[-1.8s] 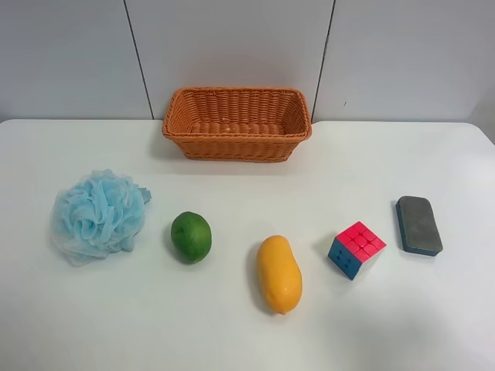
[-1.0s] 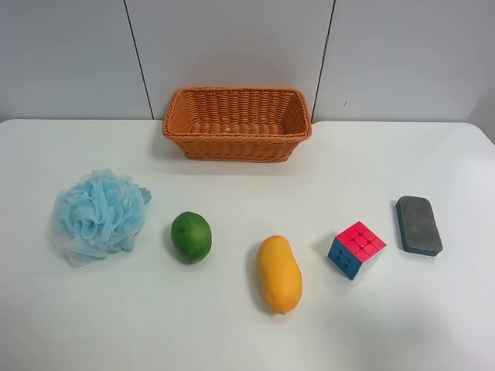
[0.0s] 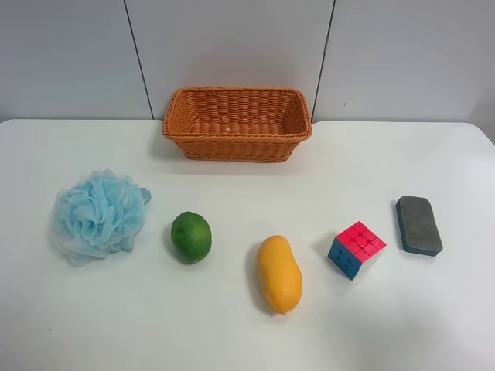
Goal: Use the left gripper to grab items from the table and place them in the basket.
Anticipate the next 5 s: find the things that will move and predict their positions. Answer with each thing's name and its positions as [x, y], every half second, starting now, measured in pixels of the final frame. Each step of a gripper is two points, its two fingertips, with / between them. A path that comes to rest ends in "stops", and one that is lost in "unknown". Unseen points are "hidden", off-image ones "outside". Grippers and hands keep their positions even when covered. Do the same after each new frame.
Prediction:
black robot gripper: outside outside outside outside outside [125, 189]/[120, 189] [152, 204]/[147, 203] [195, 230]/[183, 227] [220, 242]/[176, 230] [226, 248]/[170, 234] [226, 256]/[171, 241]

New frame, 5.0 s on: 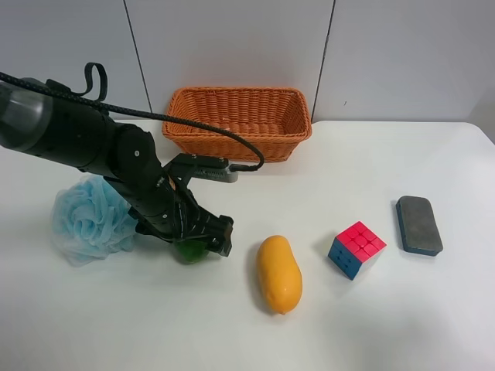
green lime: [191, 237] [196, 240] [196, 239] [198, 211] [200, 179] [222, 131] [257, 93] [276, 85] [270, 88] [263, 93] [258, 98]
black robot gripper: [226, 256]/[171, 241] [218, 248]/[180, 239] [219, 247]/[181, 237] [222, 220]/[183, 209] [224, 189]/[185, 176] [244, 141]/[208, 128] [278, 101]/[245, 88] [296, 100]/[267, 79] [288, 105]/[261, 81] [280, 110]/[254, 86] [275, 115]/[249, 92]

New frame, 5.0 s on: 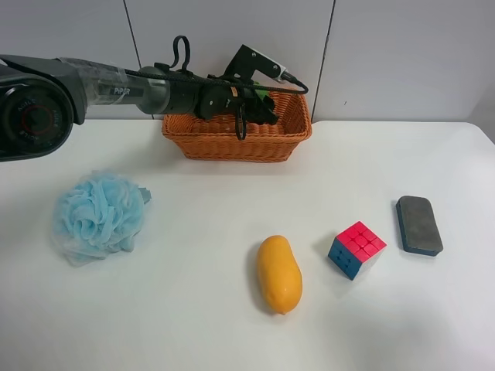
green lime: [258, 98] [259, 106] hidden hidden [256, 115] stops
black robot gripper: [275, 115]/[249, 92] [278, 117]/[245, 90] [278, 116]/[244, 90] [247, 107]/[225, 91] [216, 97]/[206, 92] [144, 115]/[138, 116] outside outside outside outside outside

